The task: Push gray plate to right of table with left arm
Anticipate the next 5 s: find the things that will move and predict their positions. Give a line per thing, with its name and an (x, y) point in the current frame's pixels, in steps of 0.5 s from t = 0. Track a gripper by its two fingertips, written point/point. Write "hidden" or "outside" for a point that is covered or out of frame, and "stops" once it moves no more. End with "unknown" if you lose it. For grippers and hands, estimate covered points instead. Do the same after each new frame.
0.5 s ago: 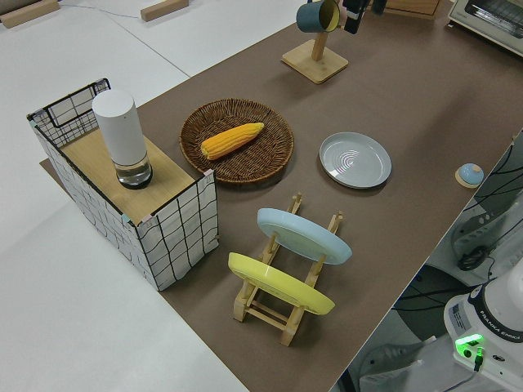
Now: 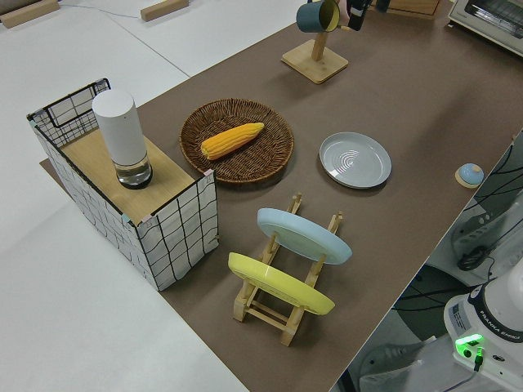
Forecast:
gray plate: (355, 160) (355, 160) (355, 160) (355, 160) (355, 160) (355, 160) (355, 160) (355, 160) (355, 160) (367, 149) (382, 133)
black robot gripper: (355, 29)/(381, 11) (352, 40)/(377, 21) (349, 51)/(374, 31) (343, 67)/(367, 46) (336, 84)/(359, 63) (335, 128)/(356, 105) (335, 171)/(354, 148) (336, 191)/(353, 171) (340, 196)/(352, 180) (354, 181)/(362, 170) (372, 159)/(377, 152)

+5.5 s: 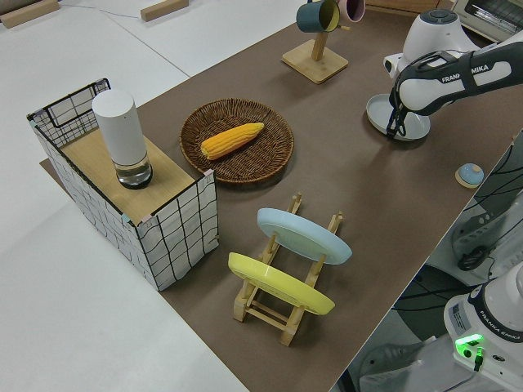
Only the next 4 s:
gray plate: (398, 117) (410, 104) (420, 94) (424, 90) stops
black robot gripper: (391, 136)/(393, 132) (404, 123)/(406, 119) (415, 113)/(417, 109) (419, 110)/(423, 104) (417, 111)/(425, 99) (414, 113)/(428, 94) (392, 100)/(408, 81) (367, 87)/(386, 66) (346, 76)/(368, 54)

